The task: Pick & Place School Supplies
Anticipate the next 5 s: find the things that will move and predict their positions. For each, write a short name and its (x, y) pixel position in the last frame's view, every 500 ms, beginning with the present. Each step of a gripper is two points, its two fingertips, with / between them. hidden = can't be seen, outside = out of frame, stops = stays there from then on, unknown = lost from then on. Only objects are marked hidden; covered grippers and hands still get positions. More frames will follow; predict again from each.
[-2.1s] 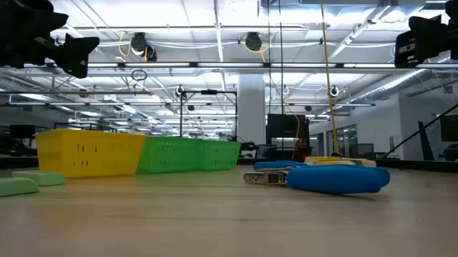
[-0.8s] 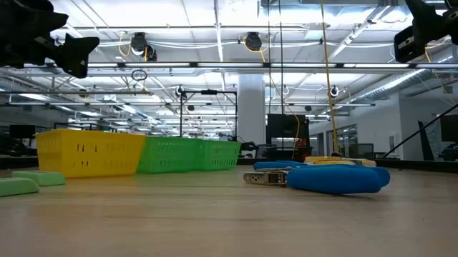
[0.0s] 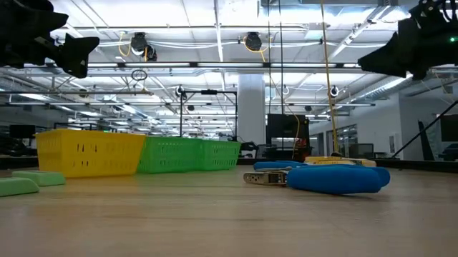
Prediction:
yellow utility knife: (351, 163) (351, 163) (351, 163) (351, 163) (350, 161) (342, 154) (334, 146) (310, 122) (287, 88) (283, 74) (269, 77)
robot's left gripper: (98, 39)/(67, 17) (98, 39)/(67, 17) (98, 39)/(67, 17) (98, 39)/(67, 17) (98, 39)/(67, 17) (98, 39)/(67, 17) (98, 39)/(67, 17) (98, 39)/(67, 17) (98, 39)/(67, 17) (105, 25)/outside (134, 60)/(131, 37)
robot's right gripper: (356, 69)/(361, 73) (331, 79)/(336, 86) (322, 115)/(330, 115) (346, 159)/(353, 157) (357, 175)/(360, 171) (358, 175)/(359, 173) (340, 157)/(342, 157) (309, 129)/(311, 129) (290, 100)/(290, 102) (288, 86)/(287, 89) (271, 101)/(271, 99)

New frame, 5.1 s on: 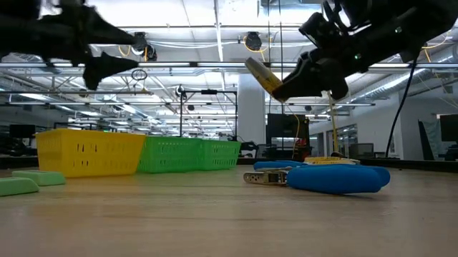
yellow utility knife: (266, 79) (270, 76) (275, 74) (276, 73) (274, 69) (274, 69) (273, 69) (265, 71) (220, 99) (212, 114) (203, 130)
robot's left gripper: (144, 63)/(144, 41) (225, 47)/(235, 28) (263, 60)/(277, 41) (254, 65)/(269, 48) (259, 69)/(274, 48) (260, 70)/(271, 53) (263, 65)/(267, 59) (252, 65)/(256, 62) (213, 93)/(215, 92) (197, 123)/(199, 122) (191, 134)/(194, 131)
robot's right gripper: (270, 97)/(270, 95) (275, 94)/(276, 90) (283, 91)/(284, 85) (282, 87)/(284, 82) (281, 83)/(282, 78) (281, 83)/(282, 78) (280, 82)/(282, 78) (285, 71)/(291, 69) (304, 71)/(310, 71) stops

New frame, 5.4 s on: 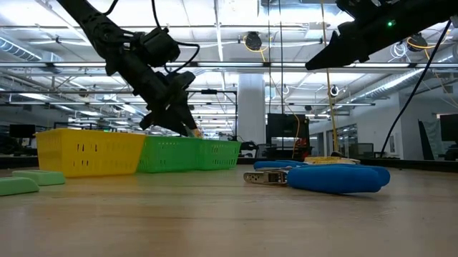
yellow utility knife: (332, 161) (332, 161) (332, 161) (332, 161) (332, 161) (332, 161) (332, 161) (332, 161) (332, 161) (327, 152) (317, 128)
robot's left gripper: (190, 135)/(197, 129) (191, 129)/(204, 119) (206, 110)/(216, 100) (225, 83)/(233, 70) (199, 39)/(203, 26) (177, 50)/(180, 37) (177, 74)/(182, 64) (181, 80)/(188, 69) (182, 79)/(188, 68) (182, 79)/(187, 69) (184, 78)/(189, 65)
robot's right gripper: (304, 71)/(310, 71) (304, 71)/(310, 71) (304, 71)/(310, 71) (301, 70)/(304, 73) (303, 75)/(306, 78) (328, 130)/(334, 128) (344, 164)/(351, 161) (338, 164)/(344, 161) (335, 173)/(338, 169) (336, 175)/(339, 174) (324, 157)/(325, 157)

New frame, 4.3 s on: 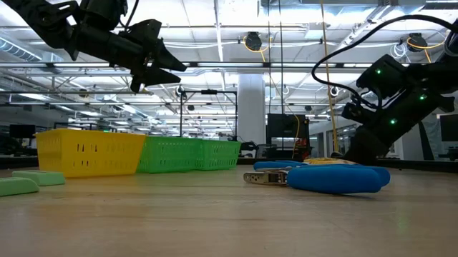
yellow utility knife: (331, 161) (321, 138) (311, 114) (302, 94) (297, 87) (292, 80) stops
robot's left gripper: (182, 79)/(187, 69) (183, 78)/(188, 67) (186, 74)/(190, 61) (214, 70)/(216, 55) (260, 84)/(267, 54) (276, 90)/(287, 57) (279, 84)/(288, 56) (280, 81)/(288, 59) stops
robot's right gripper: (336, 175)/(339, 174) (333, 171)/(335, 171) (315, 128)/(315, 129) (306, 101)/(306, 99) (298, 92)/(298, 89) stops

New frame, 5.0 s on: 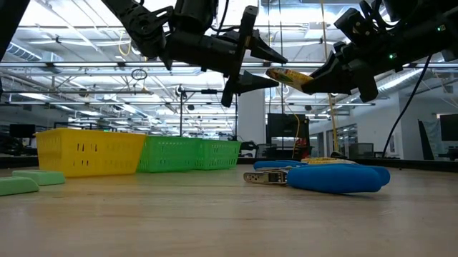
yellow utility knife: (292, 80) (292, 80) (292, 79) (292, 77) (270, 70) (232, 90) (208, 118) (202, 132) (201, 142) (203, 143) (205, 144)
robot's left gripper: (279, 82)/(287, 62) (280, 81)/(288, 60) (280, 79)/(287, 62) (282, 74)/(285, 68) (264, 61)/(266, 56) (221, 84)/(222, 80) (200, 115)/(202, 112) (198, 121)/(200, 117) (196, 143)/(199, 139) (196, 145)/(199, 140) (200, 138)/(207, 122)
robot's right gripper: (299, 92)/(299, 89) (299, 92)/(299, 89) (299, 92)/(299, 89) (299, 91)/(299, 88) (310, 74)/(314, 77) (323, 71)/(327, 76) stops

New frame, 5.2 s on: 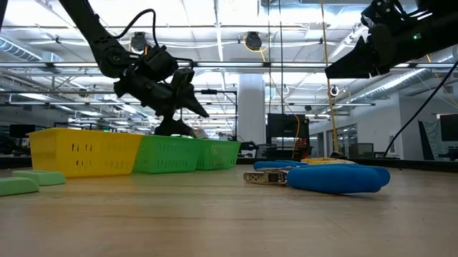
yellow utility knife: (328, 161) (328, 161) (328, 161) (328, 158) (328, 159) (328, 160) (324, 144) (317, 118) (310, 91) (303, 89) (287, 94)
robot's left gripper: (200, 135)/(208, 117) (210, 63)/(211, 44) (211, 41)/(212, 25) (214, 40)/(216, 23) (215, 38)/(216, 22) (215, 38)/(216, 22) (220, 36)/(220, 20) (232, 60)/(234, 45) (244, 83)/(250, 62) (258, 93)/(265, 65) (264, 86)/(271, 59)
robot's right gripper: (322, 76)/(326, 80) (322, 77)/(326, 81) (323, 136)/(328, 135) (328, 173)/(332, 169) (331, 179)/(334, 176) (333, 179)/(334, 177) (323, 151)/(324, 150) (312, 120)/(312, 119) (308, 101)/(309, 99) (301, 102)/(301, 99) (285, 104)/(286, 99)

